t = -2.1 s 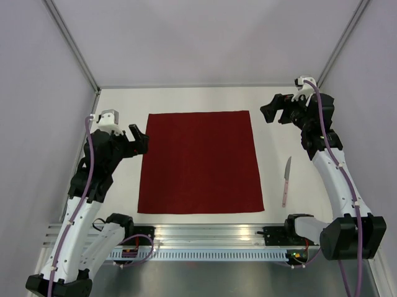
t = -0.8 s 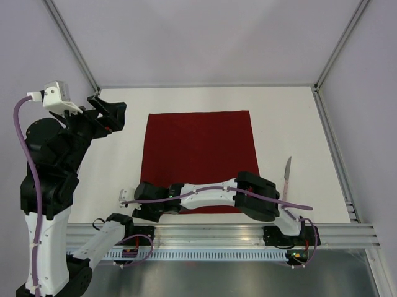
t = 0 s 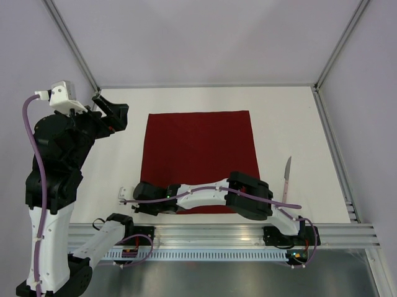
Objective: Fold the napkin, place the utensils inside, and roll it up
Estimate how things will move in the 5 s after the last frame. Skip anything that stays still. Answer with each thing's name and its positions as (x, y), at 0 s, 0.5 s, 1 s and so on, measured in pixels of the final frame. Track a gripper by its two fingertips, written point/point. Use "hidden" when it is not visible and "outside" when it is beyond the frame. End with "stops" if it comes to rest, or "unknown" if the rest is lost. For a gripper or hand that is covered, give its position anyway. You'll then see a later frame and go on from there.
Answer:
dark red cloth napkin: (200, 163) (202, 161) (205, 156) (212, 150) (217, 147) (220, 145) (221, 145) stops
robot's left gripper: (103, 111)/(126, 104) (103, 111)/(127, 104) (110, 108)/(133, 102) (119, 104)/(141, 98) (125, 102)/(147, 97) (129, 100)/(150, 95) (131, 100)/(152, 94) (132, 101)/(153, 96) (133, 101)/(154, 96) (135, 103)/(156, 97) (137, 104)/(157, 98)
robot's right gripper: (146, 207)/(146, 206) (148, 198)/(148, 198) (157, 164)/(157, 164) (193, 134)/(193, 134) (216, 123)/(216, 123) (229, 116)/(229, 116) (238, 115)/(238, 115) (242, 114)/(242, 114) (245, 112)/(245, 112) stops

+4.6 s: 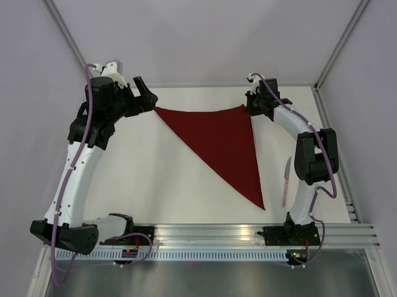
knife with pink handle: (287, 181) (287, 181) (287, 181) (287, 181) (287, 181) (290, 182) (290, 179) (277, 162) (256, 142) (217, 148) (204, 150)
robot's left gripper: (136, 103)/(156, 97) (138, 106)/(158, 101) (142, 111)/(162, 106) (145, 125)/(163, 122) (151, 134)/(167, 132) (150, 134)/(167, 132) (151, 135)/(167, 132) (152, 135)/(168, 132) (152, 134)/(169, 131) (145, 127)/(163, 123) (144, 128)/(161, 124)
robot's right gripper: (247, 110)/(247, 110) (247, 113)/(247, 113) (246, 114)/(252, 113) (273, 127)/(284, 125) (284, 171)/(295, 168) (286, 184)/(294, 180) (290, 181)/(291, 181) (283, 161)/(284, 160) (256, 143)/(257, 142) (214, 148)/(215, 148) (201, 149)/(202, 149)

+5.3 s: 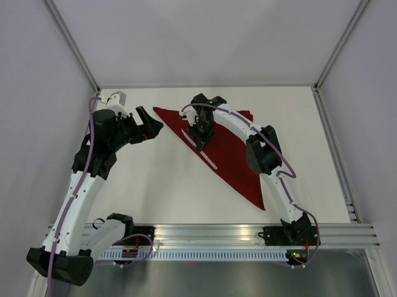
robot's left gripper: (144, 129)/(161, 124) (144, 129)/(161, 124) (144, 129)/(161, 124) (144, 128)/(162, 124) (180, 131)/(198, 137) (223, 178)/(234, 196) (244, 194)/(250, 210) (253, 200)/(257, 211) (259, 202)/(261, 209) (261, 203)/(261, 203) (244, 159)/(244, 159)
robot's right gripper: (199, 150)/(200, 150) (199, 151)/(200, 150) (199, 150)/(200, 150) (195, 149)/(201, 146) (242, 102)/(251, 100) (271, 111)/(279, 111) (270, 111)/(278, 111) stops

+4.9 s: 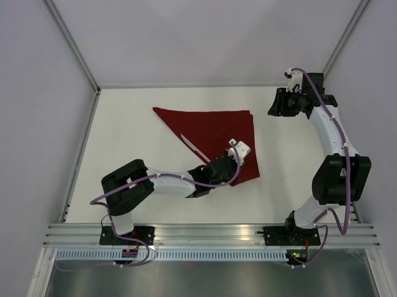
dark red cloth napkin: (220, 140) (217, 136) (214, 134) (213, 133) (213, 132) (213, 132) (213, 132) (213, 132) (213, 132) (211, 132) (216, 134)
robot's left gripper: (246, 161)/(246, 161) (208, 144)/(208, 144) (192, 136)/(192, 136) (188, 134)/(188, 134) (186, 132)/(186, 132) (176, 133)/(183, 129) (155, 113)/(161, 108) (157, 117)/(163, 111) (159, 115)/(159, 115) (154, 113)/(154, 113) (191, 121)/(191, 121)
robot's right gripper: (269, 112)/(276, 112) (269, 112)/(276, 112) (269, 112)/(276, 112) (268, 113)/(275, 113) (267, 114)/(274, 114) (267, 114)/(274, 114) (267, 114)/(273, 114) (266, 116)/(272, 116) (265, 117)/(271, 117) (261, 118)/(267, 118) (253, 121)/(259, 120)

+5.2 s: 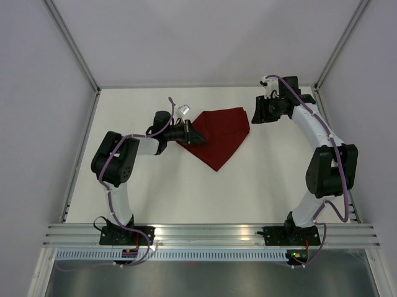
robot's left gripper: (205, 140)/(205, 140) (209, 152)/(209, 152) (212, 159)/(215, 161) (216, 158)/(219, 161) (198, 125)/(202, 126) (181, 134)/(181, 134) (185, 141)/(185, 141) (184, 152)/(184, 152) (178, 142)/(182, 141) (176, 125)/(185, 124) (170, 115)/(180, 114)
robot's right gripper: (253, 121)/(258, 120) (250, 122)/(256, 121) (247, 125)/(253, 124) (244, 127)/(250, 125) (247, 132)/(252, 131) (246, 150)/(249, 149) (242, 140)/(244, 139) (239, 135)/(243, 134) (254, 137)/(260, 134) (226, 149)/(231, 139) (213, 164)/(215, 152)

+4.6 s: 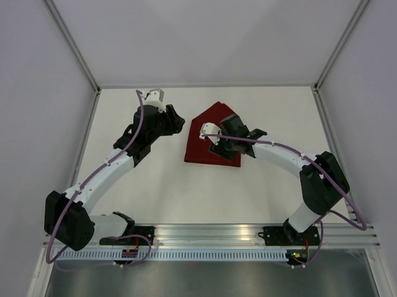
dark red cloth napkin: (215, 137) (215, 137) (215, 137) (214, 137) (214, 137) (216, 139) (219, 143) (222, 146) (223, 148) stops
robot's left gripper: (174, 121)/(184, 120) (170, 115)/(180, 114) (170, 117)/(180, 117) (172, 122)/(181, 122) (173, 127)/(182, 128) (178, 149)/(187, 150) (201, 160)/(210, 167) (212, 170)/(218, 182) (219, 167)/(223, 180) (223, 167)/(225, 176) (225, 174)/(225, 174)
robot's right gripper: (221, 154)/(226, 143) (213, 164)/(214, 152) (215, 165)/(216, 155) (217, 163)/(217, 156) (217, 161)/(217, 159) (222, 164)/(221, 162) (225, 169)/(225, 167) (227, 171)/(227, 170) (228, 173)/(228, 172) stops

